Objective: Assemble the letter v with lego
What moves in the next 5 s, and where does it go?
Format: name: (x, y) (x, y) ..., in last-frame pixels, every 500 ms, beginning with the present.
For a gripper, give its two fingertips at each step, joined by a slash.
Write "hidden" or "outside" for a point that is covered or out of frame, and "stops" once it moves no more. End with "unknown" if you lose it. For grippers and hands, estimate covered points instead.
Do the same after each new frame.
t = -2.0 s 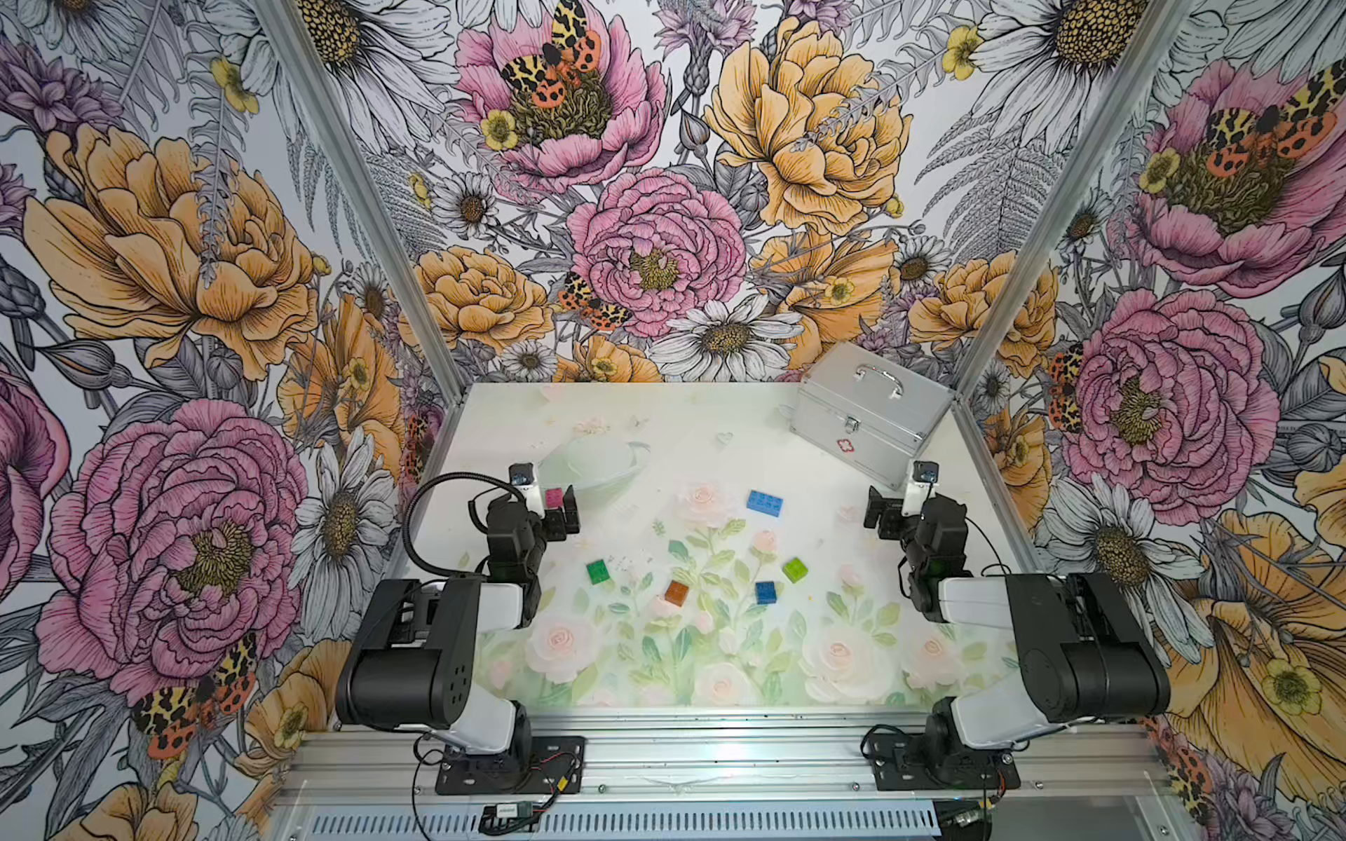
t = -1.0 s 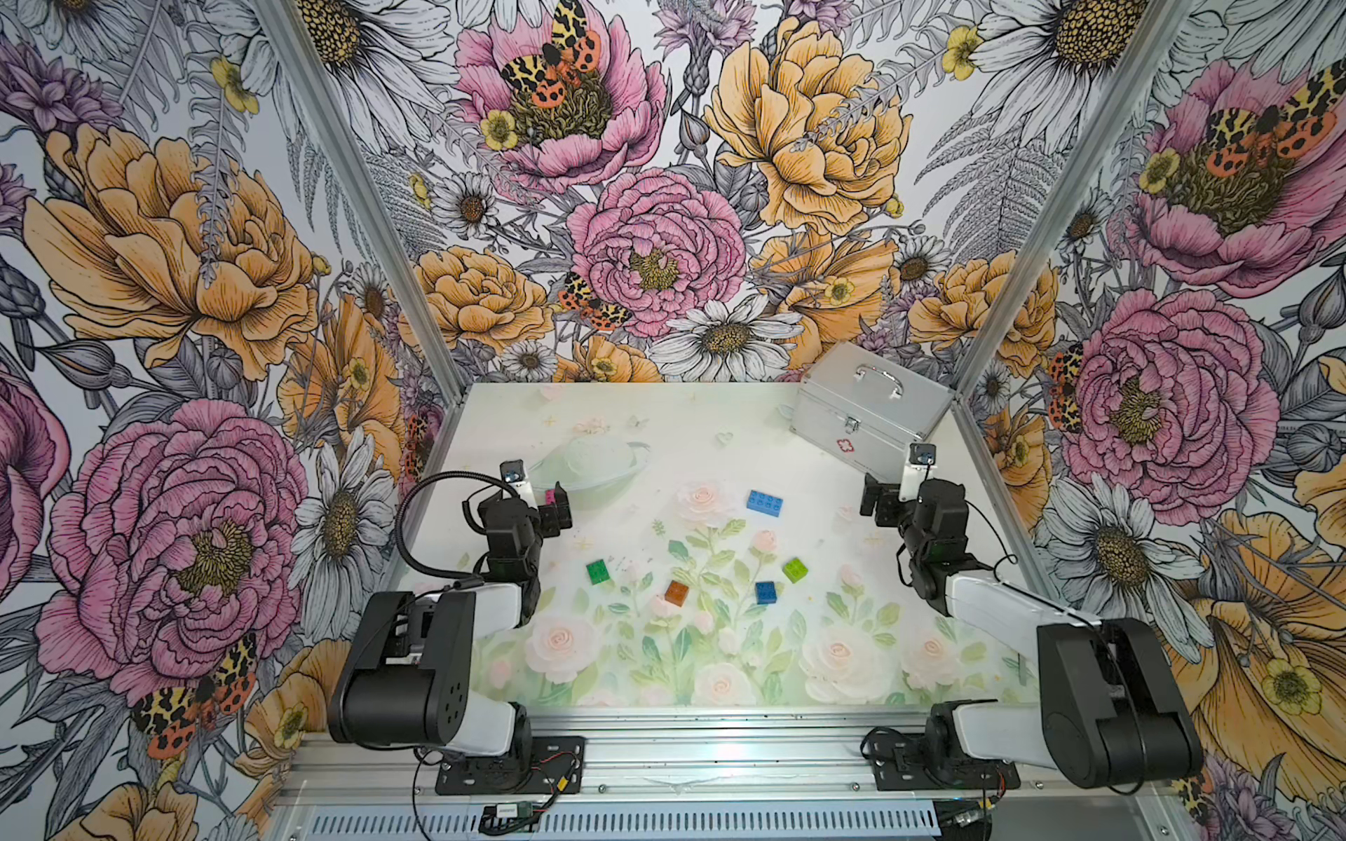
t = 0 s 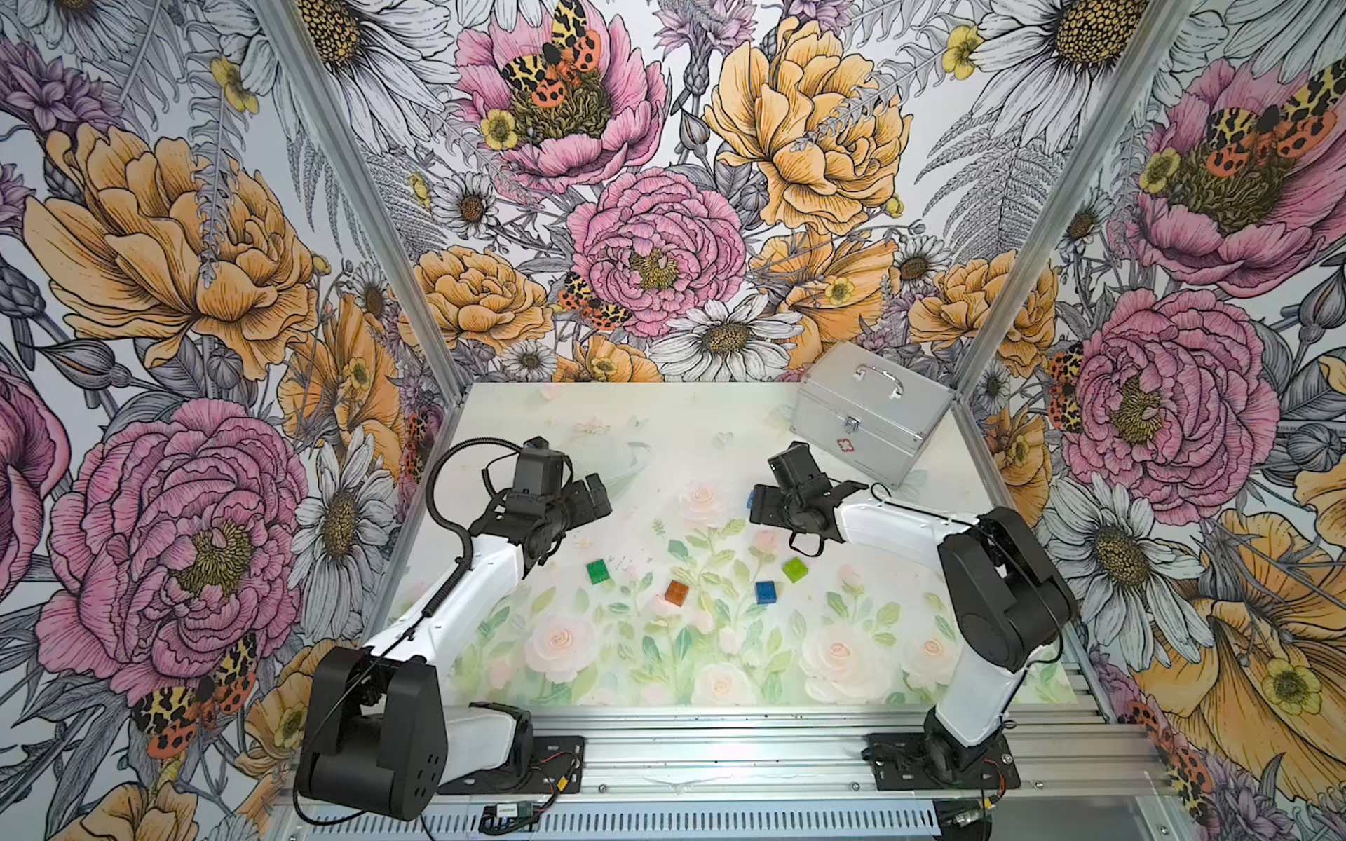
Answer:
orange lego brick: (675, 593) (675, 593) (675, 593) hidden hidden hidden hidden hidden (700, 540) (700, 540) hidden
robot's left gripper: (555, 509)/(604, 491) (560, 515)/(608, 497) (561, 524)/(609, 506) (641, 581)/(691, 587) (662, 591)/(693, 600) (673, 584)/(691, 588) (689, 539)/(707, 538) (659, 518)/(708, 510) (546, 547)/(590, 518) stops
robot's right gripper: (755, 505)/(798, 512) (735, 492)/(774, 501) (719, 497)/(755, 501) (736, 497)/(767, 500) (753, 505)/(786, 508) (757, 506)/(789, 510) (766, 513)/(799, 517) (765, 509)/(799, 514) (687, 516)/(721, 516) (687, 527)/(720, 526) (676, 537)/(710, 535)

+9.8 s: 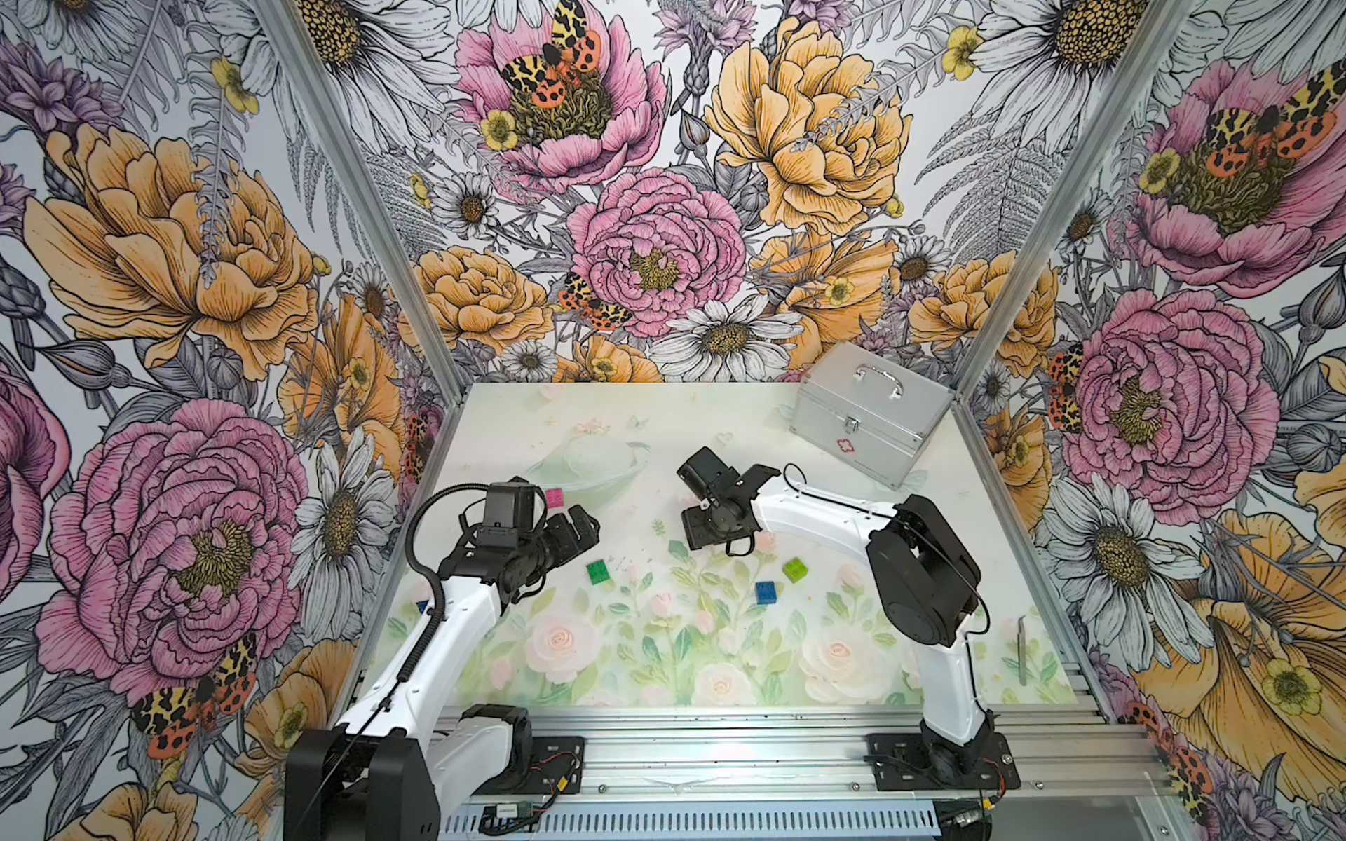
robot's left gripper: (554, 553)/(597, 525) (554, 553)/(597, 525) (554, 553)/(597, 525) (554, 553)/(597, 525) (554, 553)/(597, 525) (554, 553)/(597, 525) (554, 553)/(597, 526) (557, 552)/(600, 524) (561, 552)/(604, 523) (581, 564)/(626, 540) (568, 566)/(611, 540)
robot's right gripper: (692, 536)/(724, 528) (692, 533)/(723, 524) (694, 532)/(724, 523) (695, 532)/(726, 523) (696, 534)/(726, 524) (699, 537)/(730, 529) (698, 536)/(730, 529) (696, 536)/(732, 529) (692, 518)/(740, 508) (759, 544)/(794, 540) (743, 524)/(774, 523)

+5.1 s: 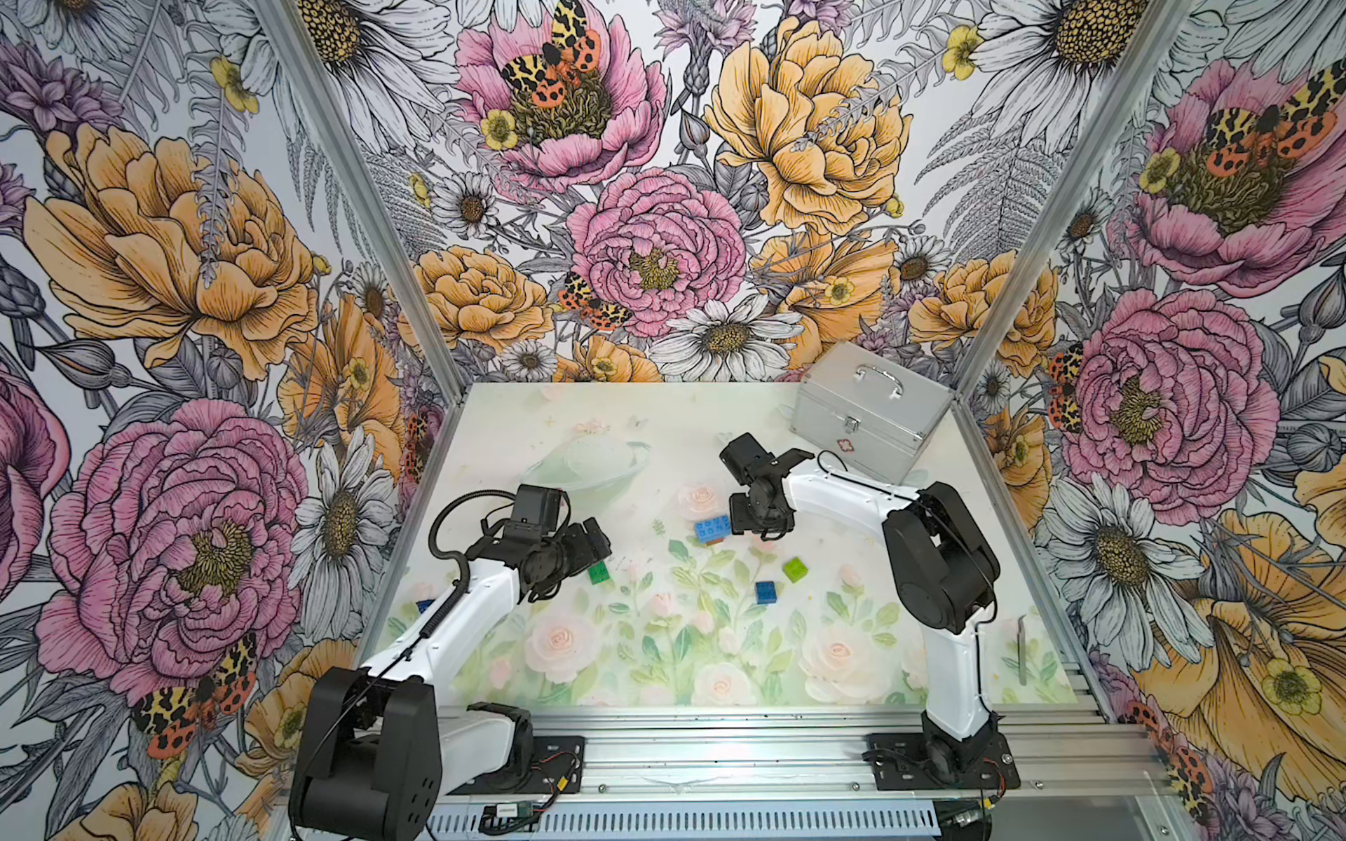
robot's left gripper: (565, 569)/(608, 543) (570, 573)/(611, 550) (589, 579)/(619, 567) (601, 571)/(617, 567) (640, 531)/(657, 530) (667, 528)/(684, 529) stops
robot's right gripper: (738, 526)/(770, 524) (720, 534)/(751, 531) (740, 541)/(791, 538) (758, 551)/(811, 547) (782, 560)/(836, 559) (789, 566)/(842, 567) (732, 519)/(767, 530) (706, 520)/(728, 534) (704, 529)/(721, 540) stops

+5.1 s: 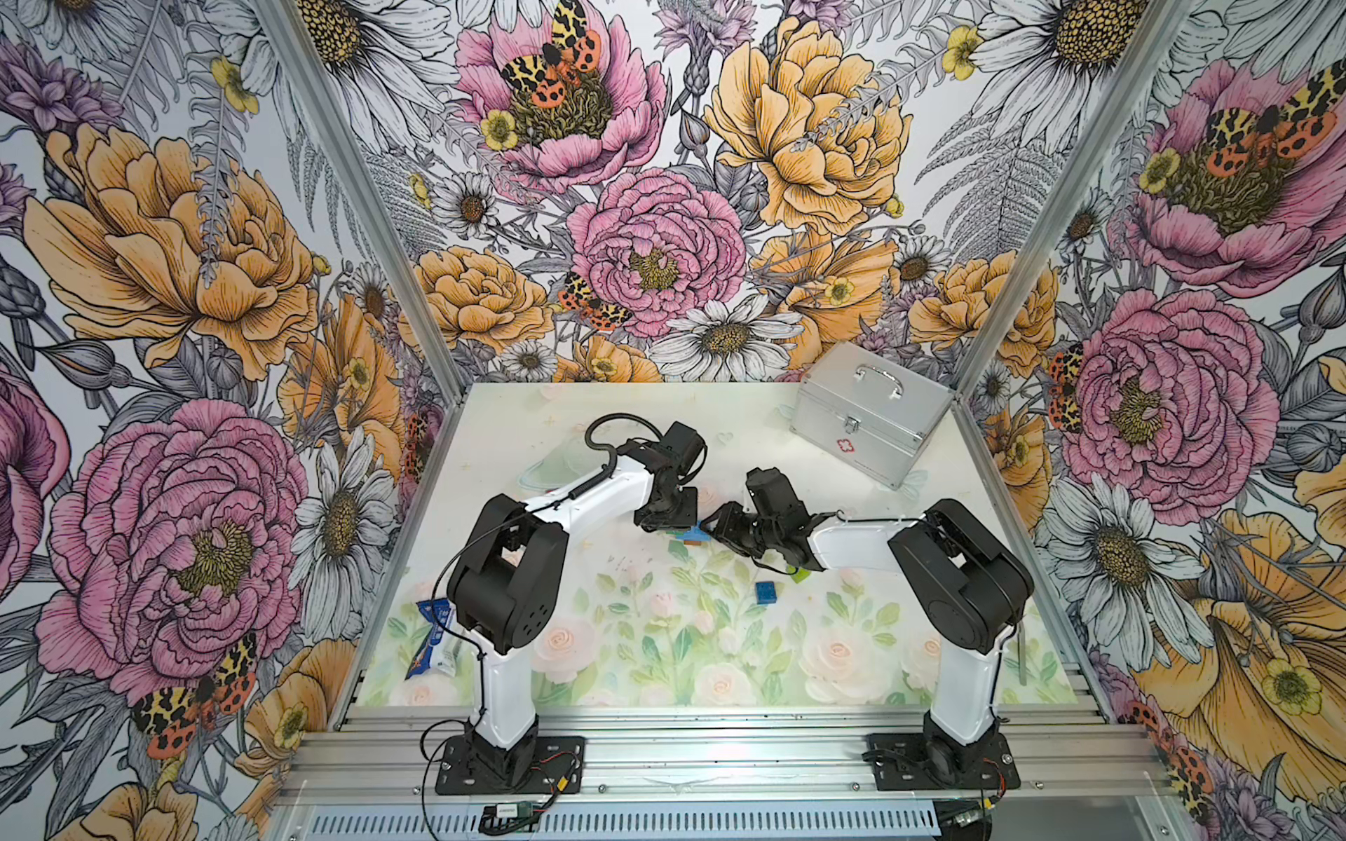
robot's left gripper: (667, 523)/(684, 523) (669, 522)/(686, 522) (667, 521)/(684, 521) (664, 521)/(681, 522) (665, 523)/(682, 523) (665, 522)/(682, 523) (651, 519)/(684, 518) (625, 533)/(661, 515) (647, 524)/(672, 506) (667, 531)/(687, 517) (682, 523)/(698, 510)
robot's right gripper: (700, 526)/(713, 535) (700, 527)/(713, 535) (700, 526)/(712, 534) (700, 526)/(712, 534) (699, 525)/(711, 533) (699, 525)/(711, 533) (699, 526)/(711, 533) (697, 522)/(728, 537) (735, 517)/(779, 530) (793, 571)/(839, 579) (794, 575)/(839, 581)

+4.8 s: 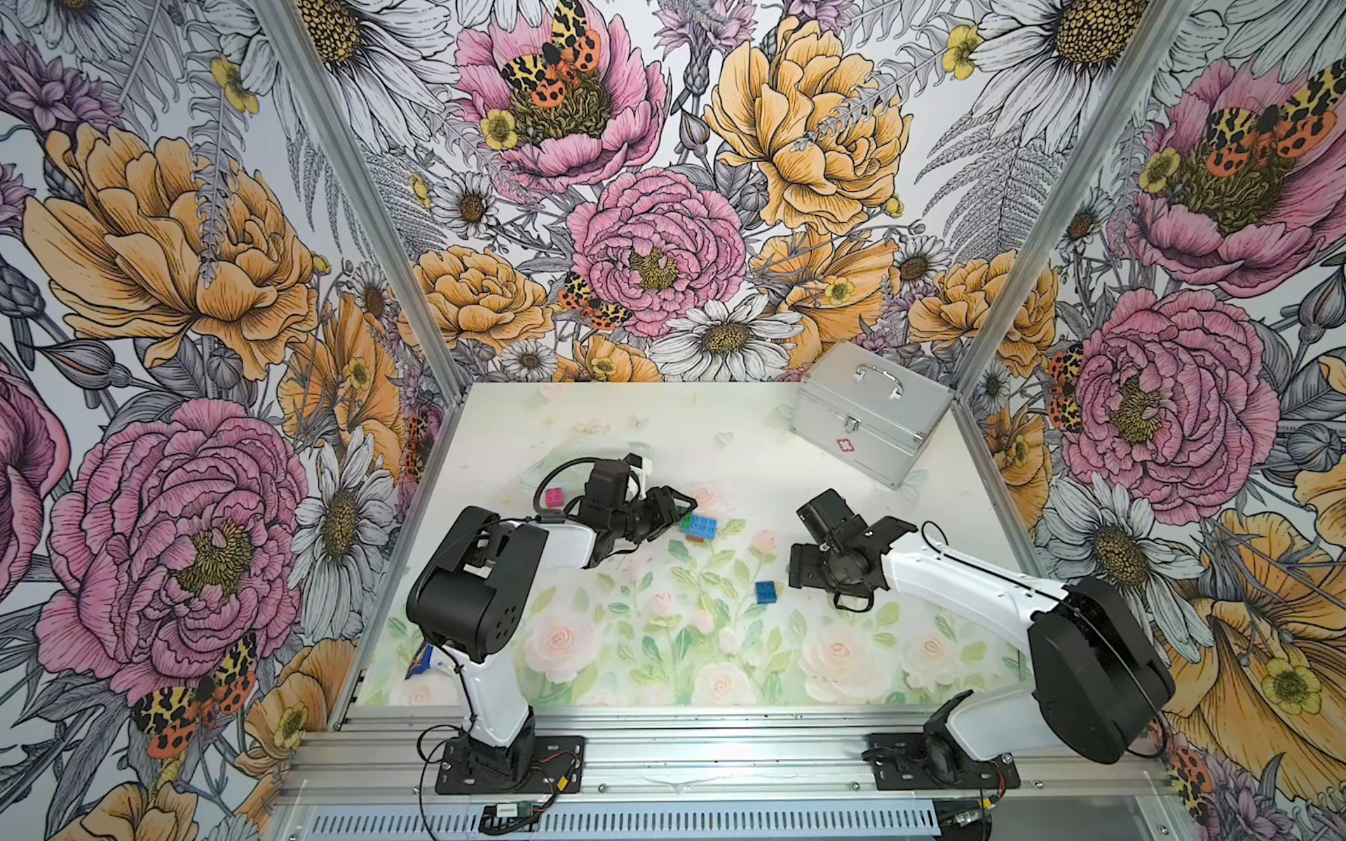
lime green lego brick: hidden hidden (797, 570) (797, 570) (796, 570) (795, 570) (790, 568) (787, 568) (782, 562) (767, 543) (755, 528)
robot's right gripper: (794, 574)/(840, 581) (791, 574)/(827, 577) (782, 564)/(815, 565) (782, 564)/(806, 565) (780, 564)/(804, 566) (780, 563)/(803, 565) (774, 561)/(797, 563) (768, 561)/(793, 564) (775, 565)/(793, 566) (777, 554)/(795, 556) (741, 510)/(759, 514)

